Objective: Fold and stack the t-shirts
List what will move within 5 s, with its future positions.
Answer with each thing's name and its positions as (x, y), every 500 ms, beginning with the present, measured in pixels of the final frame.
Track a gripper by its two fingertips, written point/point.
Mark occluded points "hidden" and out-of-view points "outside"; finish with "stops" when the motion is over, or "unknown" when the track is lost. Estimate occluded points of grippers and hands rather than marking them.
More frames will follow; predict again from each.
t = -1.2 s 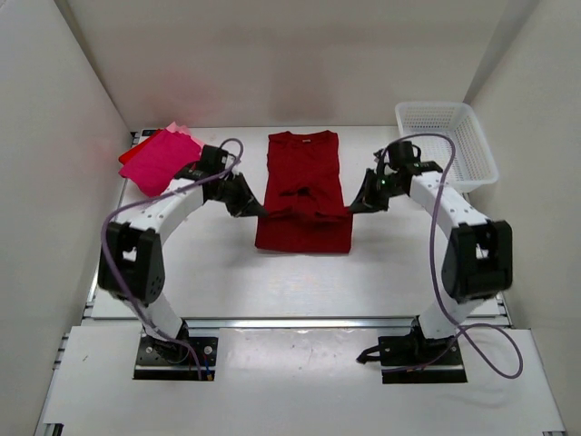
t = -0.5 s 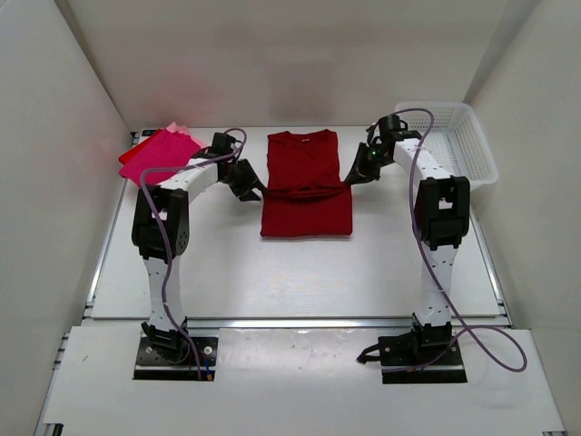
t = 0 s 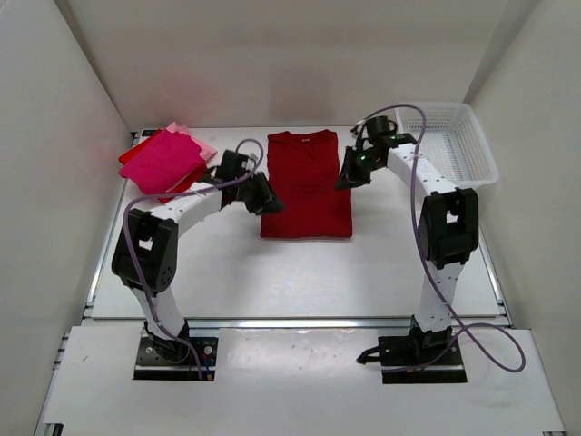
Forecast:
dark red t-shirt: (305, 186) (305, 186) (305, 186) (305, 186) (307, 193) (304, 230) (308, 194) (305, 191) (305, 190) (305, 190) (316, 188)
robot's left gripper: (277, 211)/(284, 206) (252, 252)/(264, 237) (259, 246)/(265, 237) (261, 240)/(265, 233) (264, 241)/(264, 240) (251, 263)/(252, 262) (261, 171)/(262, 170) (244, 171)/(255, 159) (257, 201)/(262, 196) (254, 213)/(269, 198) (279, 201)/(293, 188)
robot's right gripper: (335, 190)/(335, 190) (344, 240)/(354, 246) (346, 234)/(352, 241) (344, 234)/(346, 237) (346, 241)/(346, 241) (350, 272)/(350, 272) (348, 160)/(348, 160) (348, 150)/(356, 156) (379, 125)/(379, 125) (366, 212)/(382, 218) (386, 196)/(398, 204)

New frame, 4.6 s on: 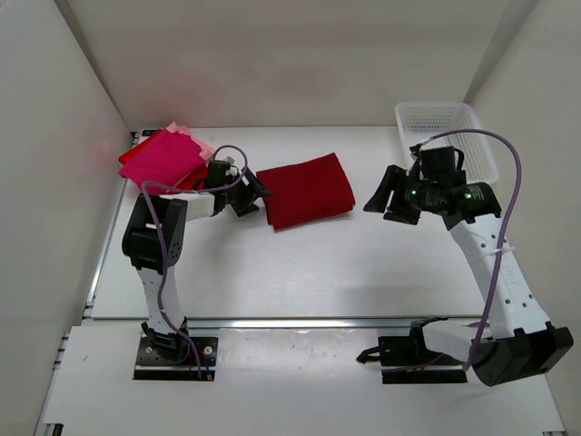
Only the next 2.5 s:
dark red t-shirt: (305, 190) (320, 188) (311, 150) (210, 126) (155, 153) (155, 153)
robot's left gripper: (257, 209)/(272, 195) (287, 200)/(295, 191) (305, 146)/(307, 144) (155, 116)/(157, 113) (127, 168)/(132, 141) (135, 158)/(147, 129)
robot's right gripper: (367, 210)/(382, 216) (385, 198)/(397, 206) (377, 210)/(388, 218) (366, 235)/(376, 242) (363, 231)/(373, 237) (357, 239)/(375, 247)

